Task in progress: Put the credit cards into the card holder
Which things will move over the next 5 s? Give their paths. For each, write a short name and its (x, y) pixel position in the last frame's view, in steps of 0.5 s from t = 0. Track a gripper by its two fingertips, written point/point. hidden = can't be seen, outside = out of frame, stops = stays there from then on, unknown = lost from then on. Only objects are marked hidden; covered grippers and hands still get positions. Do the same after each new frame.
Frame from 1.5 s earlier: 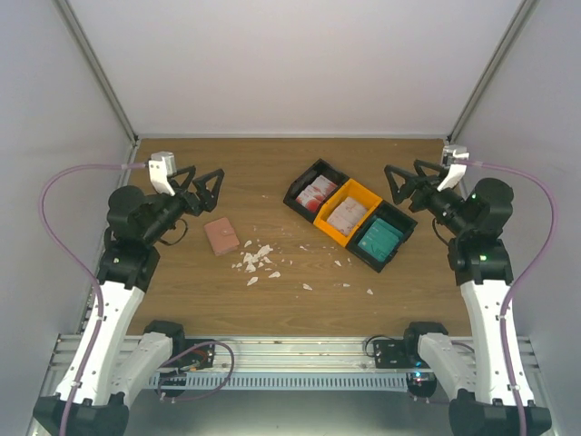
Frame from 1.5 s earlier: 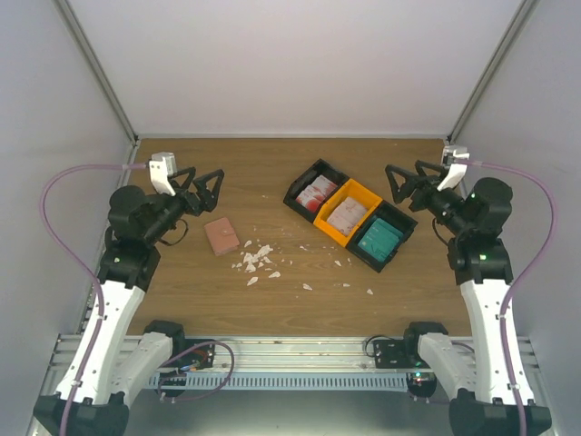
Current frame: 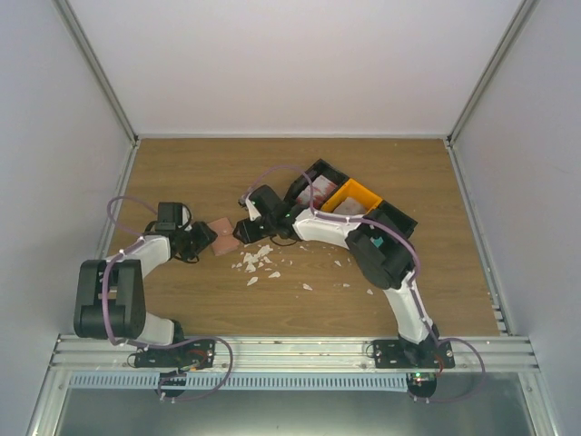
pink card holder: (221, 236) (221, 236) (228, 242) (234, 240) (241, 237) (245, 235) (246, 233) (246, 234) (248, 236) (252, 239) (252, 243)
robot's left gripper: (203, 245)/(216, 234) (209, 244)/(218, 236) (219, 251)/(226, 244) (234, 252)/(235, 251) (242, 245)/(244, 244) (242, 246)/(243, 245) (242, 242)/(243, 241) (242, 243)/(243, 242) (242, 244)/(243, 243) (231, 251)/(245, 244) (229, 251)/(247, 241)
robot's right gripper: (234, 234)/(246, 230) (229, 241)/(235, 239) (240, 247)/(243, 246) (252, 250)/(260, 247) (241, 233)/(255, 228) (253, 237)/(265, 234) (268, 239)/(282, 236) (259, 230)/(270, 229) (261, 234)/(264, 234) (270, 237)/(271, 236) (266, 234)/(267, 234)

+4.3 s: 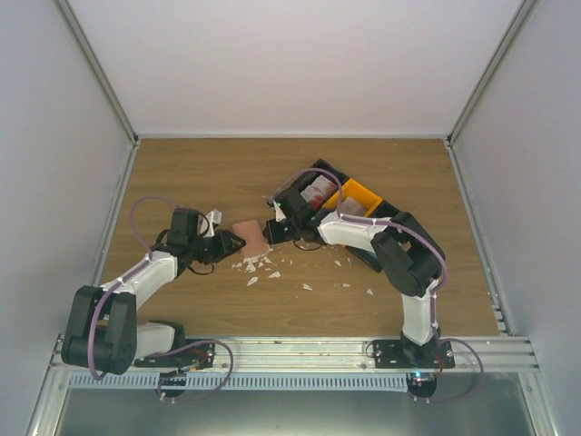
pink card holder: (251, 238) (256, 242) (243, 246) (242, 246) (252, 247) (257, 248) stops
robot's left gripper: (237, 247)/(245, 242) (229, 252)/(246, 243) (224, 248)/(242, 237) (224, 243)/(239, 234) (238, 250)/(249, 242) (243, 253)/(255, 245) (237, 246)/(253, 238) (238, 250)/(254, 242) (249, 248)/(261, 242) (263, 245)/(274, 240) (273, 248)/(286, 246)
robot's right gripper: (265, 233)/(266, 233) (270, 235)/(271, 235) (257, 233)/(258, 233) (264, 230)/(265, 230) (286, 237)/(287, 237) (290, 242)/(291, 242) (291, 242)/(292, 242) (290, 241)/(291, 241) (288, 243)/(292, 242) (291, 233)/(301, 232) (302, 231)/(312, 231)

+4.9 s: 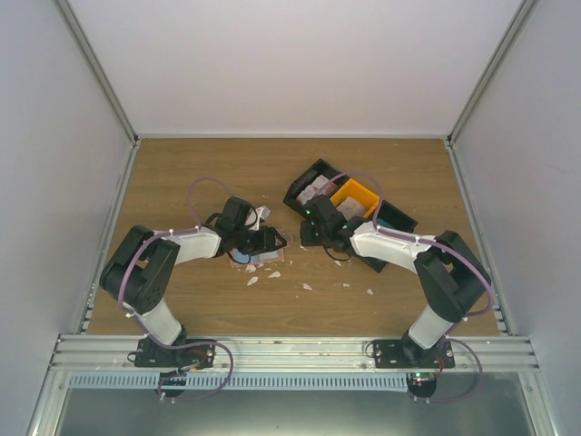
robot's left gripper: (273, 246)/(286, 243) (272, 244)/(286, 242) (270, 239)/(282, 238) (267, 234)/(278, 234) (263, 233)/(275, 233) (278, 234)/(290, 234) (301, 235)/(311, 234) (308, 231)/(317, 229) (309, 230)/(317, 229) stops
robot's right gripper: (302, 232)/(313, 231) (313, 216)/(324, 215) (343, 201)/(355, 200) (341, 209)/(352, 206) (338, 213)/(350, 208) (337, 222)/(347, 215) (337, 221)/(342, 216) (336, 219)/(340, 216) (335, 223)/(338, 220) (332, 227)/(339, 222) (332, 228)/(335, 227)

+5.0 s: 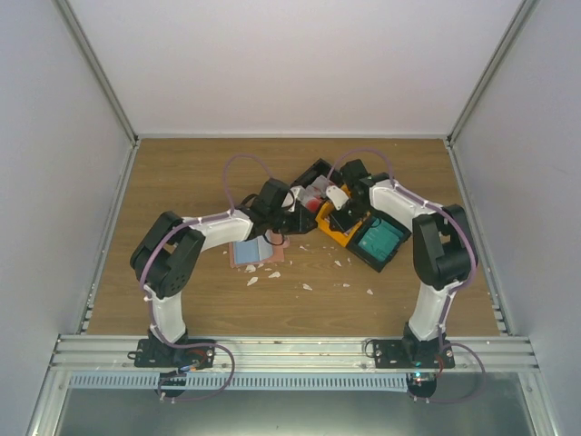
white patterned credit card: (346, 215) (348, 210) (351, 206) (351, 203) (352, 204) (355, 205) (357, 204) (356, 202) stops
robot's left gripper: (309, 225)/(317, 225) (308, 216)/(318, 215) (320, 217)/(332, 214) (332, 224)/(345, 219) (342, 213)/(352, 208) (350, 210)/(350, 209) (349, 208)/(349, 207) stops
robot's right gripper: (332, 228)/(335, 226) (340, 209)/(341, 209) (358, 199)/(359, 199) (352, 202)/(353, 202) (353, 200)/(354, 201) (359, 201)/(363, 204) (365, 202)/(368, 205) (366, 201)/(367, 202) (367, 202)/(368, 203) (366, 202)/(369, 204) (368, 196)/(371, 198)

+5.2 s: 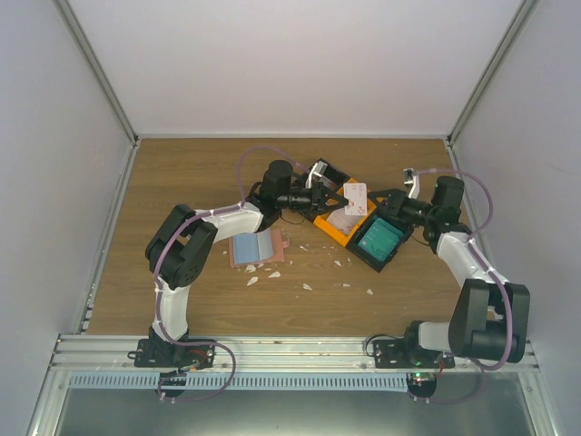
white patterned credit card: (355, 199) (355, 200) (355, 201) (356, 200) (360, 197) (370, 197) (376, 197) (372, 198) (352, 204) (318, 212) (309, 207)
white patterned credit card: hidden hidden hidden hidden (356, 199) (353, 202) (347, 209) (348, 208) (345, 213) stops
robot's left gripper: (347, 204)/(348, 203) (347, 204)/(348, 203) (347, 205)/(347, 205) (347, 204)/(347, 203) (349, 203)/(350, 202) (346, 207)/(347, 207) (341, 213)/(341, 212) (341, 215)/(344, 214) (327, 207)/(339, 204) (302, 220)/(318, 217) (297, 217)/(303, 212)
robot's right gripper: (369, 194)/(372, 196) (368, 195)/(370, 197) (365, 198)/(367, 199) (360, 198)/(360, 198) (365, 197)/(365, 197) (375, 195)/(375, 195) (380, 195)/(380, 195) (377, 196)/(377, 196) (359, 201)/(359, 201) (321, 211)/(321, 211) (313, 204)/(313, 205)

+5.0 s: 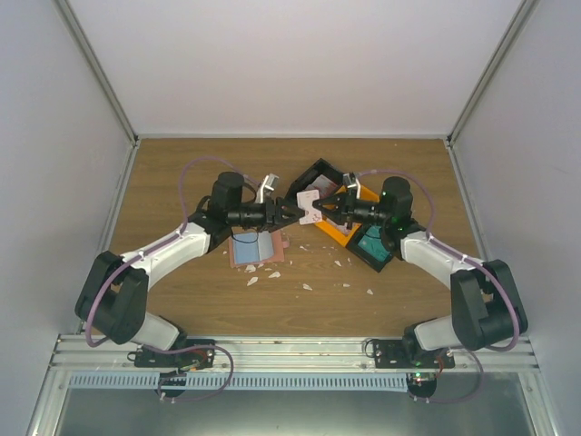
white patterned credit card: (310, 207) (306, 209) (297, 217) (268, 234) (258, 242) (255, 242) (256, 245) (255, 246) (251, 245) stops
robot's left gripper: (297, 218)/(303, 213) (303, 213)/(303, 213) (288, 219)/(296, 214) (237, 249)/(246, 245) (237, 254)/(240, 252) (237, 253)/(241, 251) (236, 253)/(239, 251) (229, 255)/(234, 252) stops
robot's right gripper: (313, 204)/(313, 205) (307, 207)/(308, 209) (305, 211)/(305, 211) (262, 232)/(262, 232) (259, 240)/(259, 240) (255, 240)/(255, 240) (259, 243)/(259, 243) (256, 245)/(256, 245) (252, 245)/(252, 245) (248, 244)/(248, 244) (246, 245)/(246, 245)

